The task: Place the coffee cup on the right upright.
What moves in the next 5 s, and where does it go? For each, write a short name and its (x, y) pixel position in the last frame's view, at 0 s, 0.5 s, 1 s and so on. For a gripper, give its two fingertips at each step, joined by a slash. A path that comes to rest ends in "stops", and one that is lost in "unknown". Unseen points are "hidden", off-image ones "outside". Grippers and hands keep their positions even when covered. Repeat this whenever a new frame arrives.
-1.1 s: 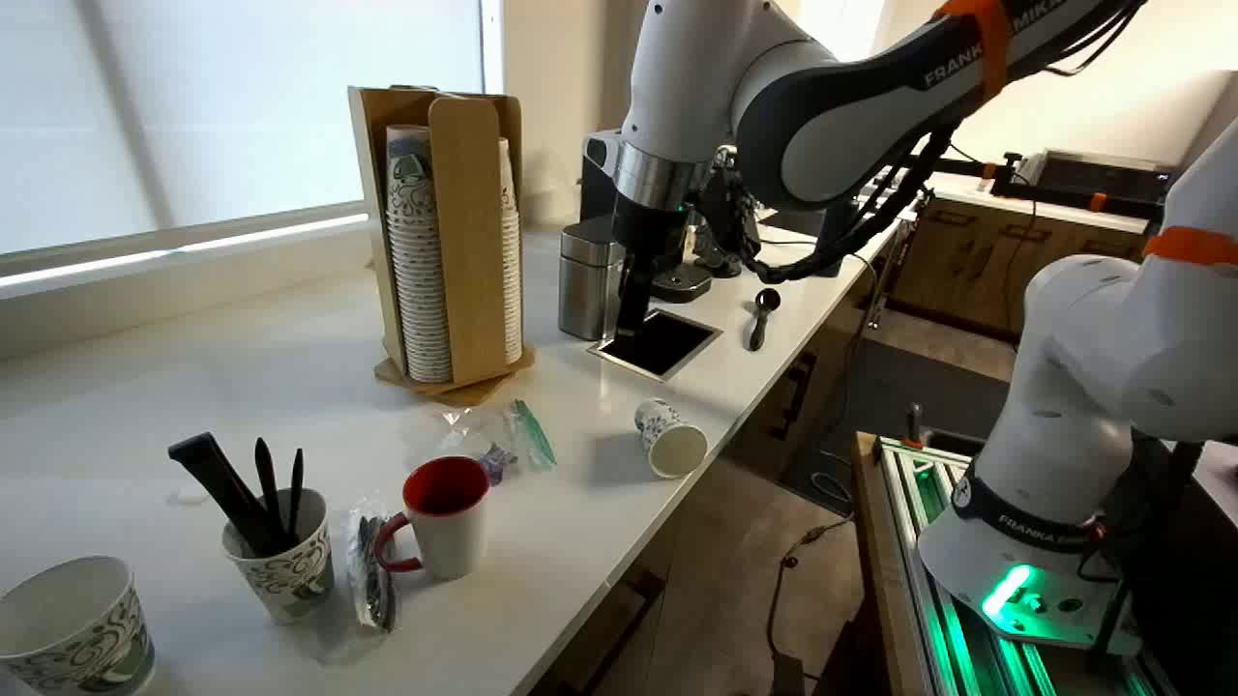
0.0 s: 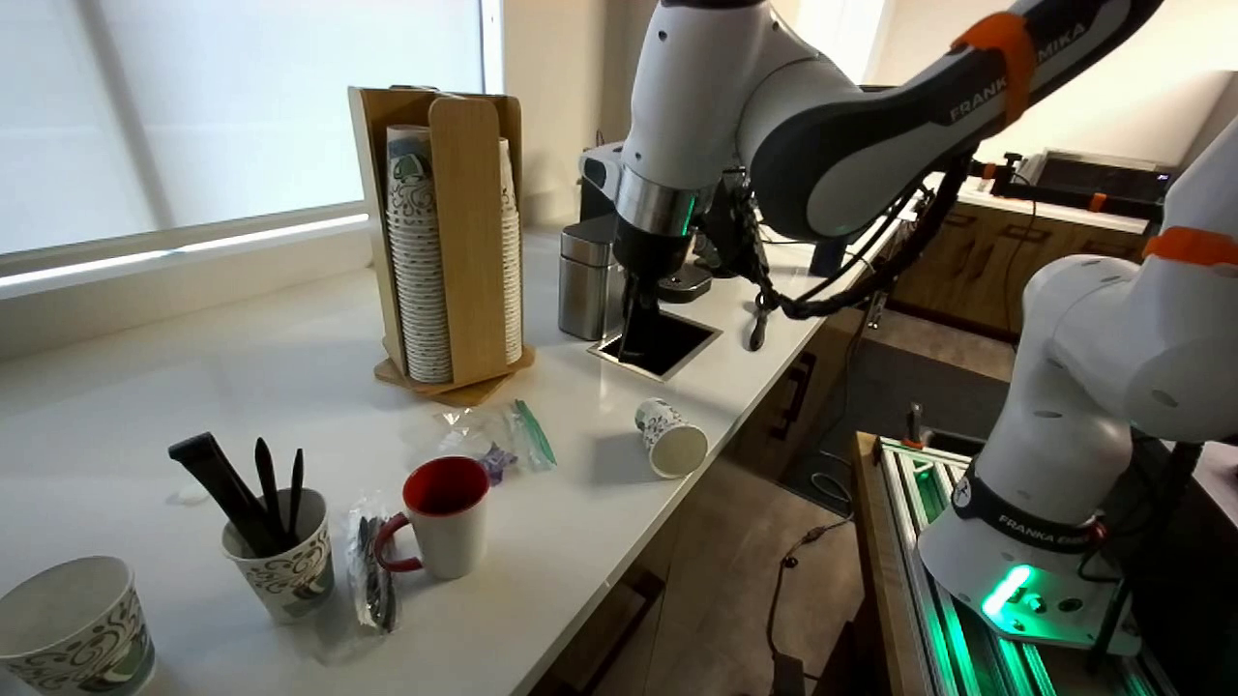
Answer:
patterned paper coffee cup: (669, 437) (669, 437) (669, 437) (669, 437) (669, 437) (669, 437) (669, 437) (669, 437) (669, 436) (670, 433) (666, 412)
gripper: (628, 307)/(627, 359) (657, 342)/(667, 403) (661, 343)/(678, 404) (684, 357)/(696, 420) (718, 381)/(722, 445) (686, 371)/(695, 434) (668, 371)/(680, 432) (673, 380)/(686, 440) (678, 388)/(686, 437) (679, 408)/(681, 422) (680, 394)/(680, 397)

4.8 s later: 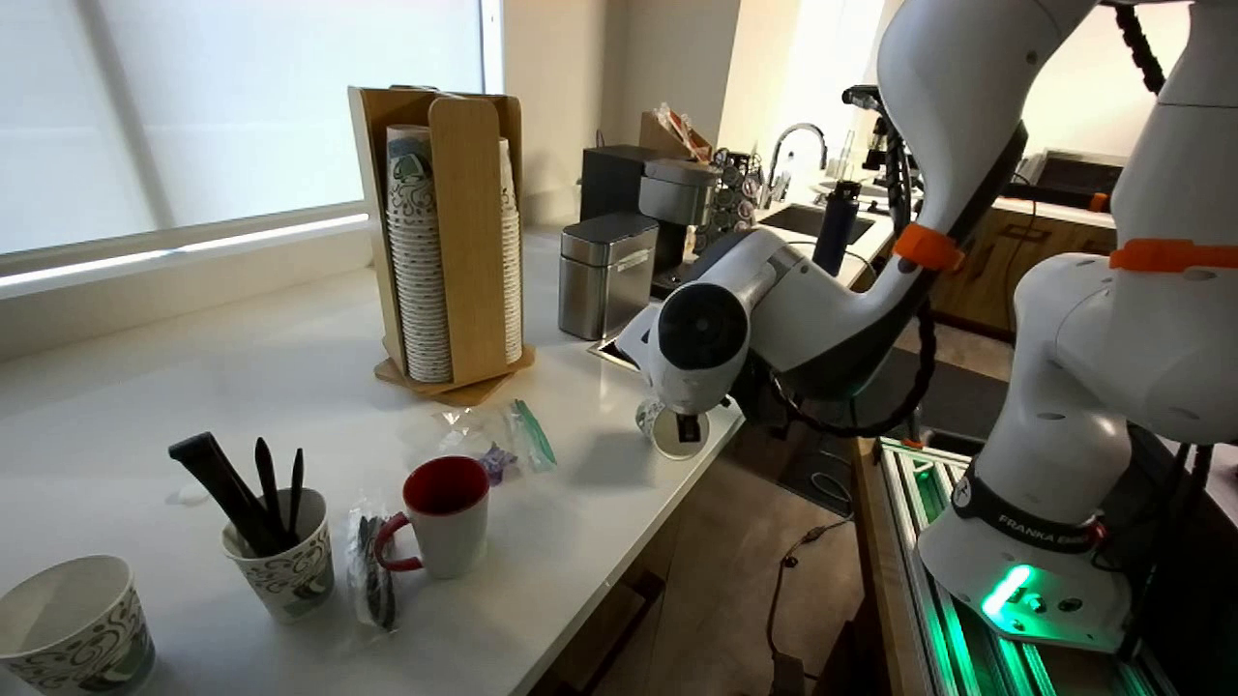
patterned paper coffee cup: (671, 425) (658, 393) (631, 367) (616, 369) (638, 384) (663, 400) (676, 401) (659, 396) (648, 404) (639, 404) (619, 406)
gripper: (680, 402)/(681, 405) (671, 372)/(670, 374) (651, 355)/(650, 357) (639, 357)/(638, 359) (677, 367)/(677, 369) (684, 370)/(685, 371) (693, 372)/(693, 373) (679, 373)/(678, 374) (671, 381)/(669, 382) (664, 382)/(662, 383) (645, 384)/(643, 385)

